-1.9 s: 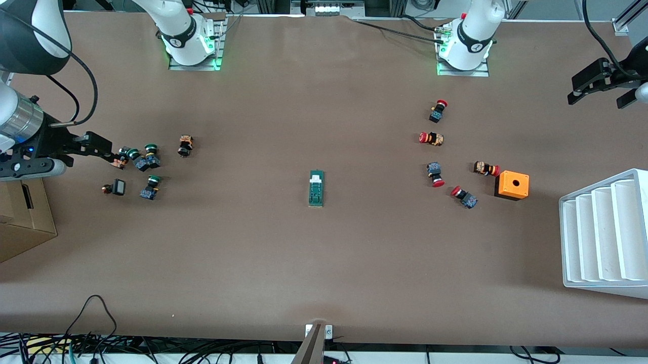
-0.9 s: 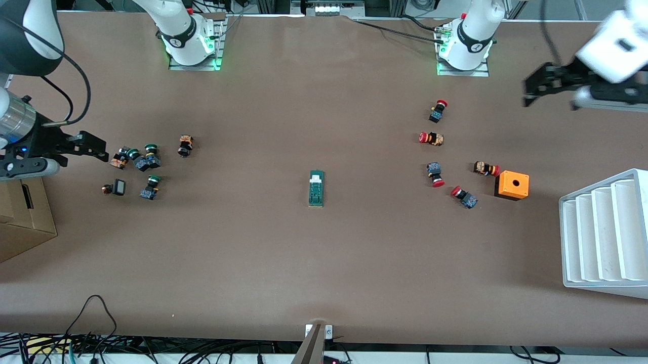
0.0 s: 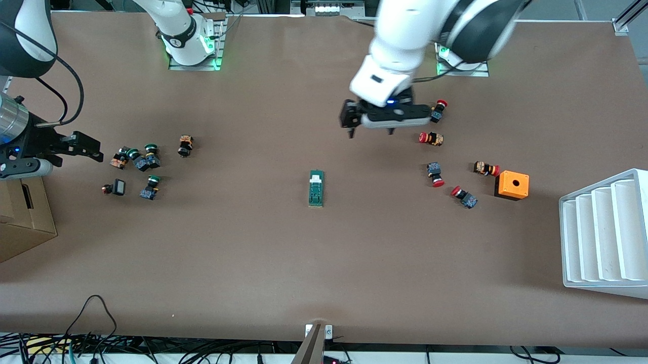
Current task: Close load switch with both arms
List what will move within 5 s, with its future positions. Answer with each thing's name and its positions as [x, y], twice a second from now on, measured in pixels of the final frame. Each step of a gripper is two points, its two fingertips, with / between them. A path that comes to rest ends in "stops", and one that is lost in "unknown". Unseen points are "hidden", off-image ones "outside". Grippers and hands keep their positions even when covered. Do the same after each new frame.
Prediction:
robot's left gripper: [351, 135]/[386, 132] [319, 148]/[351, 145] [301, 158]/[330, 156] [301, 167]/[328, 167] [303, 172]/[329, 173] [300, 174]/[326, 176] [305, 178]/[323, 179] stops
robot's right gripper: [64, 164]/[101, 159] [66, 164]/[103, 160] [68, 163]/[105, 159] [72, 159]/[108, 154] [78, 160]/[114, 155] [119, 177]/[152, 174] [180, 195]/[209, 203] [245, 198]/[267, 215] [280, 187]/[292, 210] [305, 180]/[312, 199] [312, 174]/[318, 189]

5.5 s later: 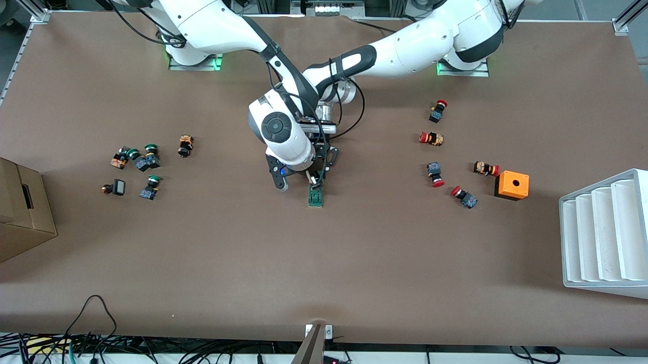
robot's right gripper: [314, 169]/[319, 183] [313, 172]/[319, 185] [314, 174]/[319, 187] [314, 176]/[318, 184] [314, 182]/[316, 190] [313, 185]/[315, 191] [312, 190]/[314, 196] [312, 192]/[314, 199] [312, 198]/[314, 204] stops

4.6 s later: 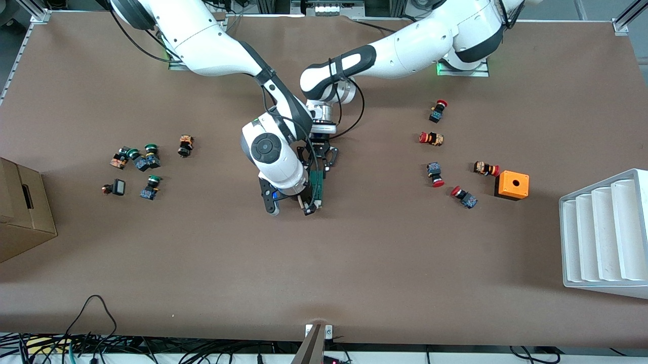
robot's left gripper: [310, 178]/[323, 179] [310, 178]/[323, 179] [309, 178]/[323, 179] [299, 176]/[325, 176] [295, 165]/[322, 164] [292, 155]/[322, 154] [309, 153]/[344, 152] [357, 163]/[394, 163] [427, 154]/[464, 149] [480, 136]/[519, 131] [517, 116]/[556, 111]
robot's right gripper: [311, 201]/[313, 207] [309, 199]/[312, 211] [267, 188]/[281, 212] [200, 172]/[224, 190] [145, 155]/[174, 164] [102, 147]/[135, 149] [90, 147]/[126, 149] [83, 148]/[120, 150] [85, 150]/[122, 151] stops

